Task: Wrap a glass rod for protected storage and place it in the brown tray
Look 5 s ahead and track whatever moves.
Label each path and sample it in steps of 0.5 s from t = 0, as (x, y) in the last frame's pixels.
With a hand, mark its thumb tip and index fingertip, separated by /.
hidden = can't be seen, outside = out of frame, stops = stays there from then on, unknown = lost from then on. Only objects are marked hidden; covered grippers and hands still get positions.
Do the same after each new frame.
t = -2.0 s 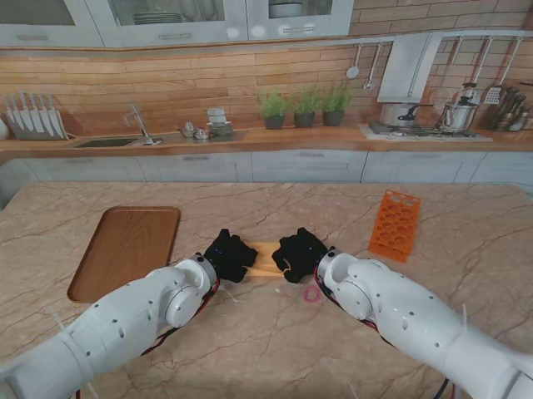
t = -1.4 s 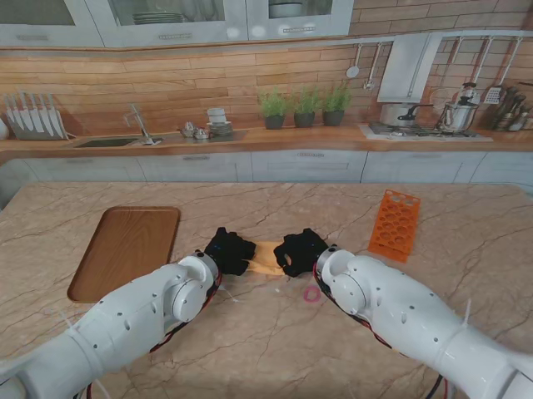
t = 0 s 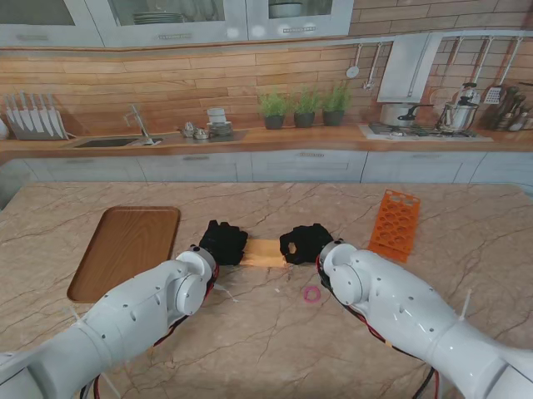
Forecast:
left robot hand: (242, 255)/(247, 236) (242, 250)/(247, 231) (240, 245)/(243, 229) (241, 240)/(243, 231) (253, 242)/(254, 232) (257, 246)/(261, 233) (259, 251)/(267, 233) (258, 251)/(267, 233) (258, 247)/(267, 228) stops
right robot hand: (286, 259)/(283, 250) (288, 255)/(284, 247) (287, 254)/(284, 243) (289, 254)/(289, 243) (291, 252)/(288, 243) (291, 252)/(289, 243) (292, 251)/(291, 242) (296, 247)/(295, 237) (292, 240)/(289, 230) (284, 238)/(277, 223) (279, 239)/(267, 224)

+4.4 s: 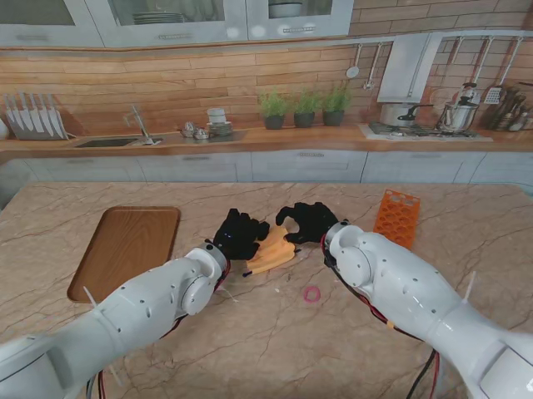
orange cloth: (271, 249) (271, 249) (271, 252) (271, 255) (271, 259) (272, 262) (274, 267) stops
left robot hand: (258, 245)/(267, 227) (260, 245)/(268, 228) (260, 247)/(267, 233) (260, 249)/(265, 241) (261, 255)/(265, 249) (264, 267)/(268, 262) (264, 278)/(268, 272) (262, 289)/(265, 279) (268, 280)/(266, 272) (270, 276)/(268, 270) (268, 273)/(263, 265)
right robot hand: (285, 238)/(279, 223) (280, 239)/(267, 224) (281, 241)/(271, 230) (284, 245)/(278, 238) (285, 252)/(281, 246) (288, 261)/(283, 256) (291, 270)/(286, 264) (294, 277)/(289, 269) (294, 271)/(289, 263) (292, 268)/(286, 260) (290, 266)/(284, 256)

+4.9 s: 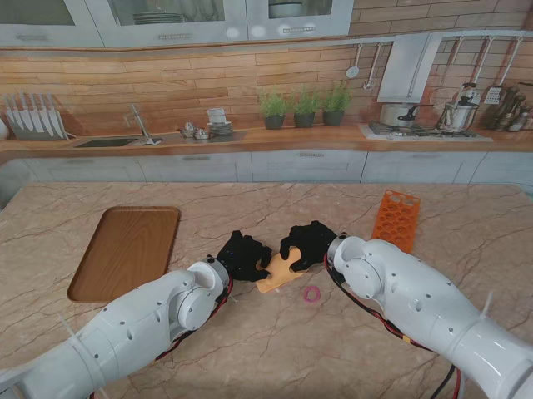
orange cloth: (278, 269) (276, 264) (274, 262) (270, 261) (268, 263) (267, 267) (267, 269) (267, 269) (267, 268) (268, 263) (271, 258)
left robot hand: (268, 273)/(264, 266) (266, 273)/(261, 263) (257, 270)/(262, 256) (253, 267)/(262, 253) (248, 267)/(254, 253) (250, 266)/(247, 254) (257, 267)/(251, 250) (277, 271)/(268, 249) (285, 269)/(278, 249) (285, 263)/(281, 248) (286, 259)/(284, 244)
right robot hand: (291, 267)/(285, 258) (288, 263)/(281, 250) (288, 262)/(279, 251) (286, 259)/(279, 252) (284, 260)/(277, 255) (286, 259)/(278, 255) (286, 259)/(278, 254) (286, 259)/(278, 254) (286, 258)/(278, 253) (287, 256)/(280, 249) (288, 252)/(282, 244)

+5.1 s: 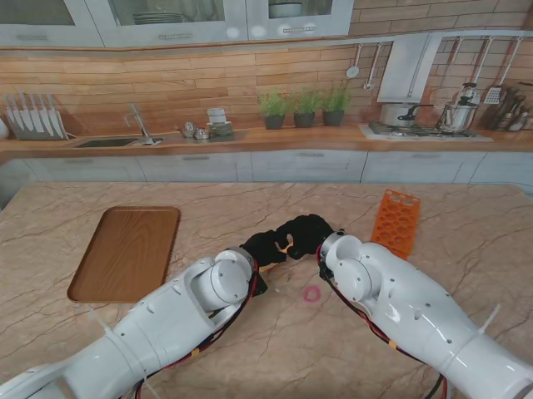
orange cloth: (272, 257) (272, 254) (276, 248) (279, 245) (281, 243) (281, 239) (273, 233) (266, 237) (261, 242) stops
dark-tipped glass rod: hidden hidden hidden hidden hidden hidden (271, 232) (264, 236) (259, 242) stops
left robot hand: (286, 258)/(284, 244) (288, 257)/(287, 243) (296, 251)/(287, 238) (298, 249)/(288, 236) (300, 248)/(289, 234) (298, 243)/(289, 230) (288, 235)/(278, 221) (281, 239)/(271, 226) (276, 246)/(267, 231) stops
right robot hand: (288, 251)/(282, 244) (290, 249)/(284, 242) (293, 246)/(285, 235) (297, 244)/(293, 234) (301, 241)/(301, 233) (307, 242)/(307, 231) (314, 258)/(313, 238) (311, 283)/(303, 258) (312, 293)/(303, 264) (312, 295)/(303, 268) (312, 294)/(304, 270)

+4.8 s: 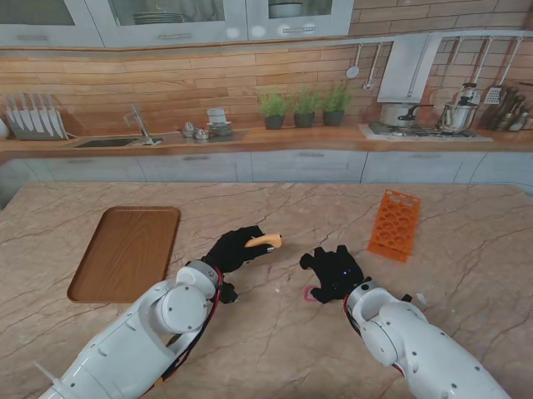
orange cloth: (258, 244) (258, 244) (259, 245) (261, 246) (264, 246) (268, 247) (273, 248) (275, 249) stops
pink elastic band: (311, 293) (315, 297) (315, 295) (312, 283) (302, 263) (291, 250) (291, 248) (292, 246) stops
left robot hand: (273, 248)/(263, 234) (273, 248)/(263, 234) (274, 249)/(263, 235) (274, 250)/(265, 235) (276, 251)/(268, 236) (280, 252)/(272, 237) (287, 258)/(277, 239) (293, 263)/(280, 239) (295, 255)/(279, 239) (293, 248)/(280, 238) (293, 242)/(282, 236)
right robot hand: (311, 292)/(304, 267) (313, 299)/(305, 277) (316, 295)/(312, 282) (314, 281)/(311, 273) (305, 259)/(303, 253) (295, 245)/(294, 240) (295, 242)/(292, 236) (296, 240)/(294, 234) (296, 240)/(294, 234) (299, 239)/(297, 233) (302, 239)/(300, 233)

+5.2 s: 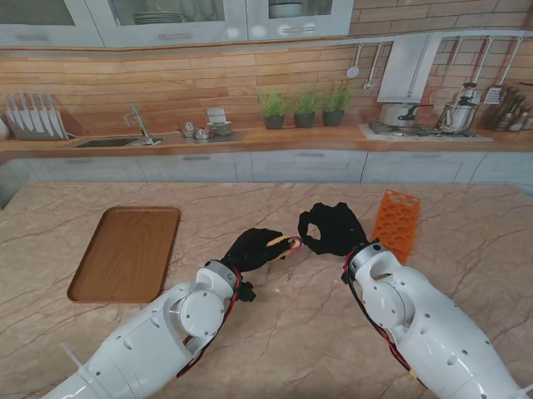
orange cloth: (278, 247) (275, 239) (270, 229) (267, 223) (268, 223) (268, 223) (269, 224) (267, 222) (267, 222) (268, 223) (272, 225)
dark-tipped glass rod: hidden (272, 234) (269, 229) (266, 223) hidden hidden hidden hidden hidden hidden hidden
pink elastic band: (295, 244) (290, 238) (286, 229) (282, 222) (283, 222) (283, 224) (284, 225) (283, 225) (285, 224) (289, 225) (295, 226)
left robot hand: (294, 241)/(282, 234) (290, 233)/(278, 227) (284, 223)/(273, 218) (280, 217)/(270, 212) (281, 218)/(271, 212) (283, 220)/(272, 213) (284, 222)/(273, 214) (282, 219)/(271, 211) (281, 218)/(270, 210) (283, 221)/(272, 212) (287, 227)/(276, 215)
right robot hand: (304, 239)/(302, 234) (302, 247)/(302, 237) (297, 245)/(297, 231) (290, 234)/(290, 221) (288, 228)/(289, 216) (288, 228)/(289, 218) (288, 229)/(290, 219) (286, 230)/(290, 220) (288, 232)/(290, 222) (294, 232)/(293, 222) (300, 229)/(297, 221)

